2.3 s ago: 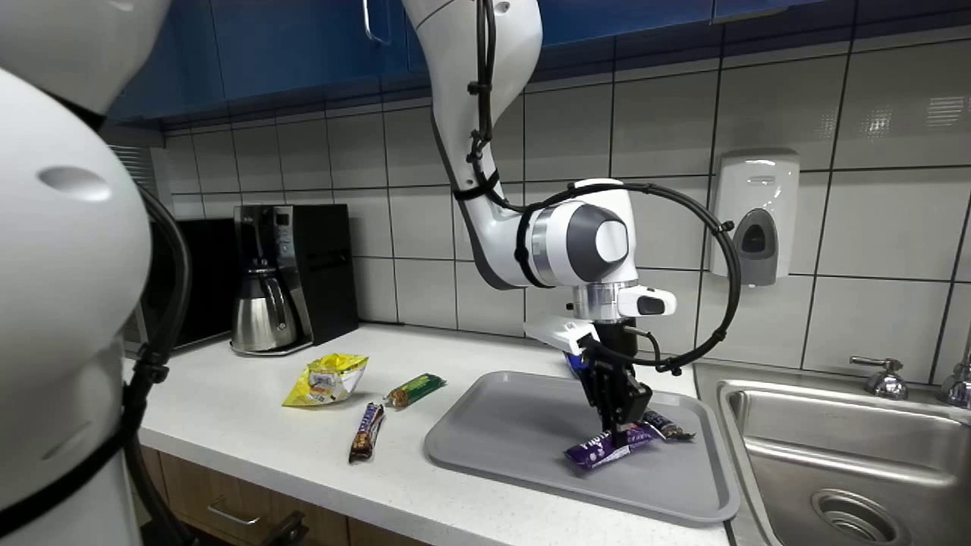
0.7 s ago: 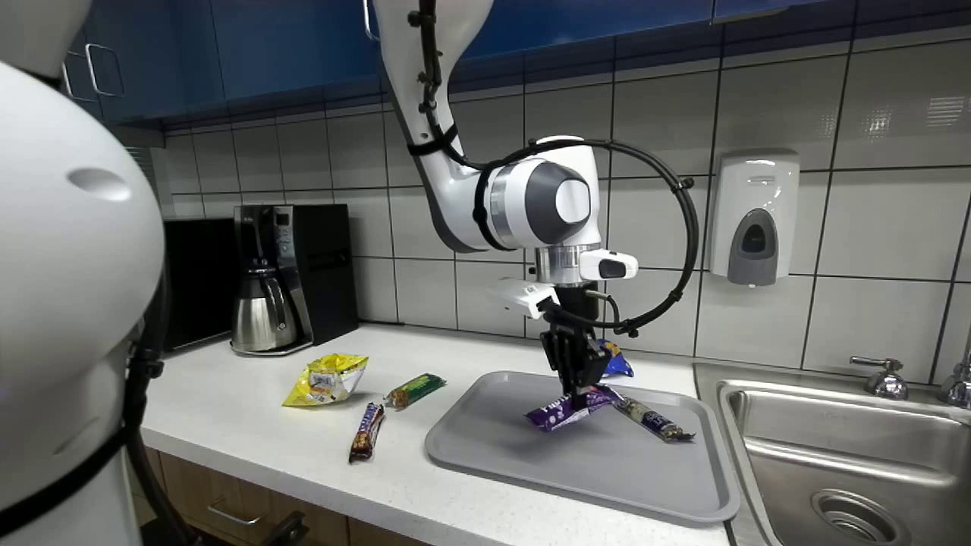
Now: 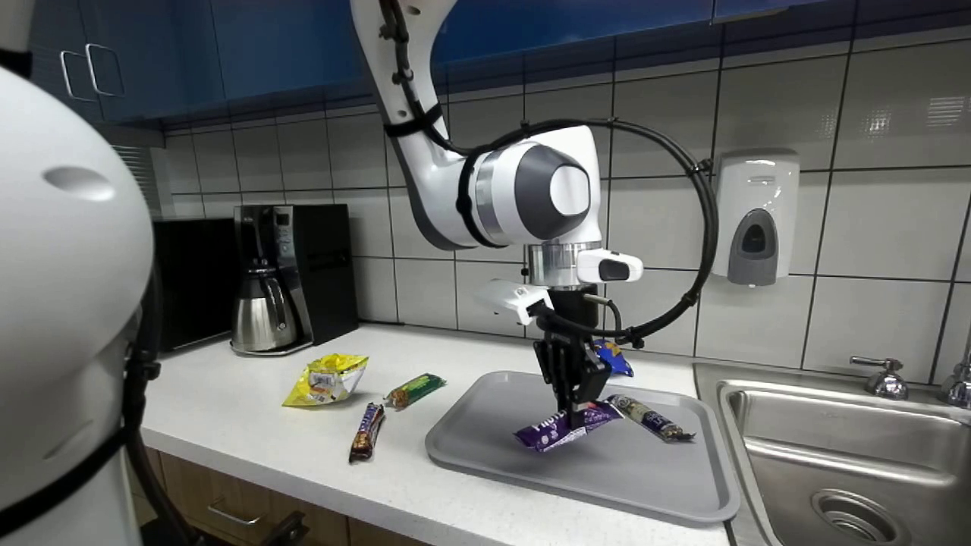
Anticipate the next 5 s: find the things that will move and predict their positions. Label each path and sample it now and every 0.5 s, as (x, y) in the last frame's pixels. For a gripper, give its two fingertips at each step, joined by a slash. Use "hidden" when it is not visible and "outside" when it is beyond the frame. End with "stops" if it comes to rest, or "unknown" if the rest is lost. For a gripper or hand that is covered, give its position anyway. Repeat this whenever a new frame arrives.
purple protein bar: (569, 425) (581, 437) (586, 449) (580, 458) (570, 465) (566, 475) (565, 493) (564, 512) (563, 522) stops
gripper: (576, 427)/(568, 422) (594, 438)/(585, 432) (592, 456)/(586, 449) (583, 463)/(579, 455) (572, 468)/(570, 459) (567, 479)/(567, 469) (564, 501)/(565, 490) (564, 524)/(565, 513) (561, 535)/(567, 499) (560, 522)/(565, 469) (560, 489)/(562, 440)

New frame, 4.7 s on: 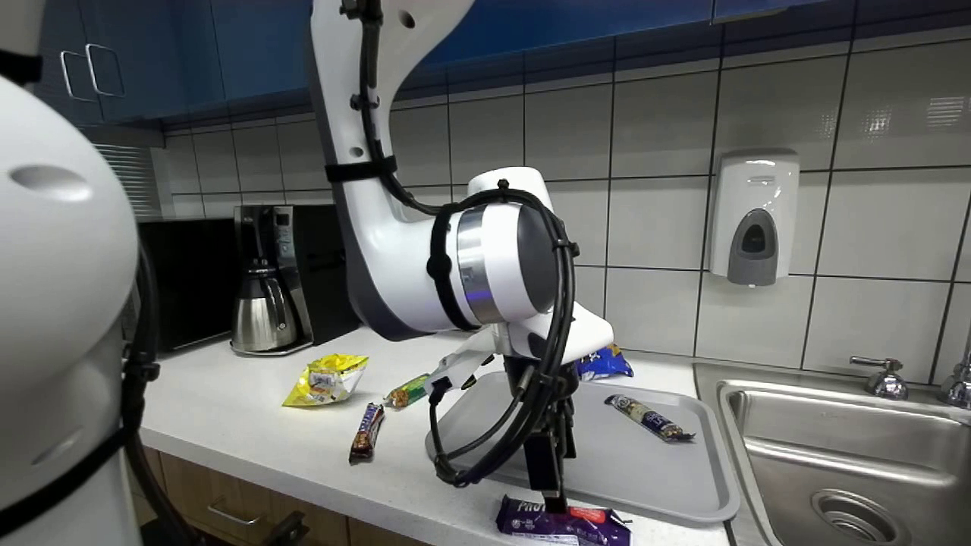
gripper: (560, 510)/(564, 459) (560, 483)/(561, 435) (572, 475)/(565, 429) (602, 448)/(588, 405) (624, 435)/(605, 396) (650, 428)/(625, 391) (676, 427)/(649, 393) (656, 428)/(639, 395) (649, 427)/(640, 395) (643, 422)/(642, 390) (638, 429)/(647, 398)

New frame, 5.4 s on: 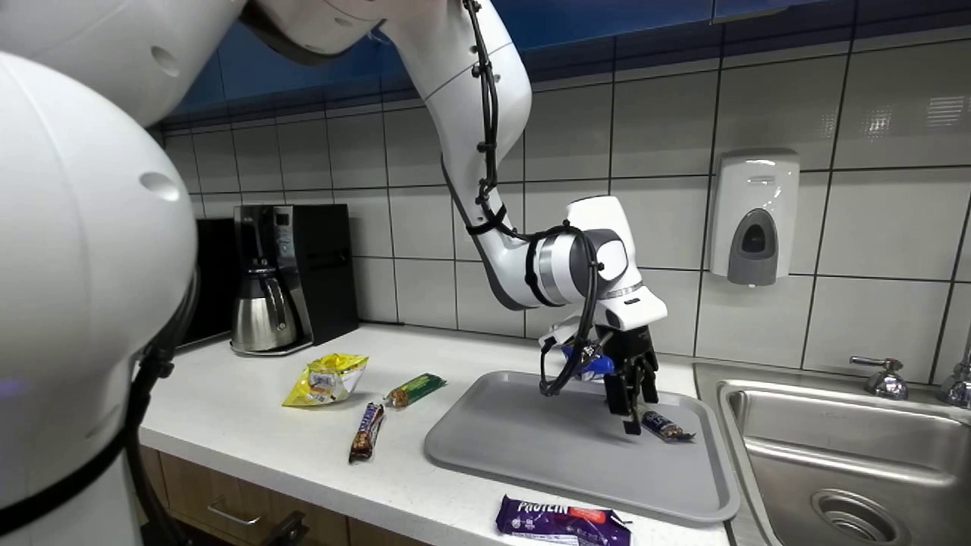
nut bar in dark blue and clear wrapper: (649, 417) (649, 417) (649, 417) (643, 421) (636, 417) (615, 405) (596, 383) (577, 362) (553, 357) (536, 352) (524, 347)
gripper: (637, 434)/(650, 404) (641, 434)/(657, 406) (651, 440)/(664, 418) (656, 436)/(663, 426) (652, 433)/(658, 423) (630, 418)/(635, 408) (615, 394)/(618, 384) (595, 374)/(597, 365) (572, 369)/(572, 360) (554, 361)/(554, 353) (542, 354)/(541, 346)

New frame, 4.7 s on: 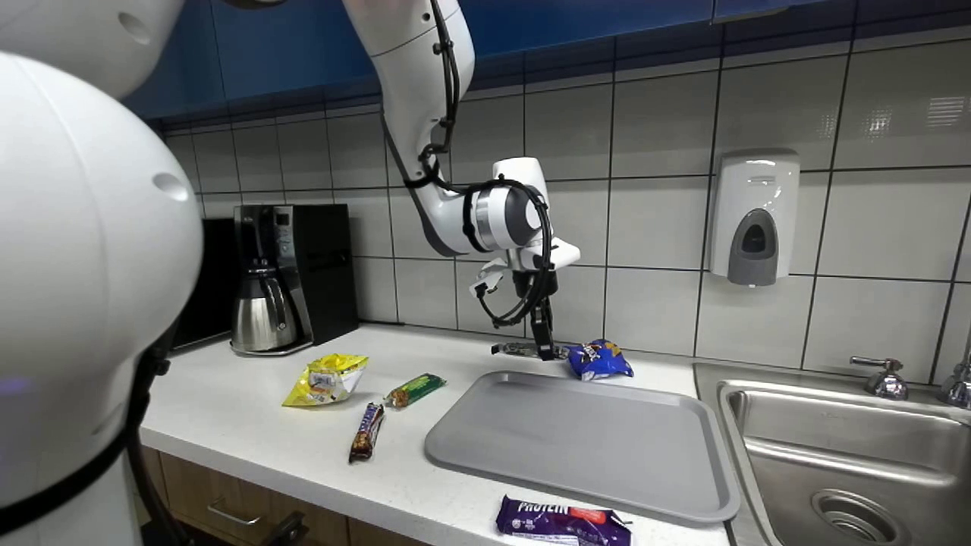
nut bar in dark blue and clear wrapper: (531, 350) (521, 347) (516, 353) (514, 361) (514, 363) stops
gripper: (549, 360)/(548, 351) (538, 353)/(537, 346) (530, 361)/(529, 354) (529, 367)/(528, 360) (530, 369)/(528, 362) (531, 370)/(528, 361) (532, 365)/(526, 349) (527, 358)/(517, 344) (513, 352)/(498, 338) (501, 353)/(482, 338) (485, 354)/(463, 338)

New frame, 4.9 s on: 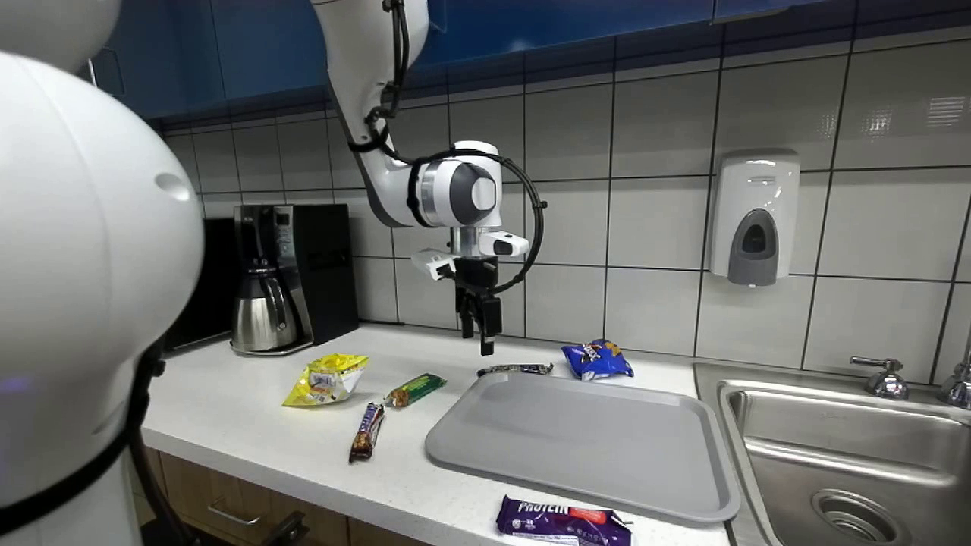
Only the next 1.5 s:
gripper: (489, 354)/(468, 339) (476, 350)/(451, 334) (461, 349)/(430, 333) (452, 349)/(412, 333)

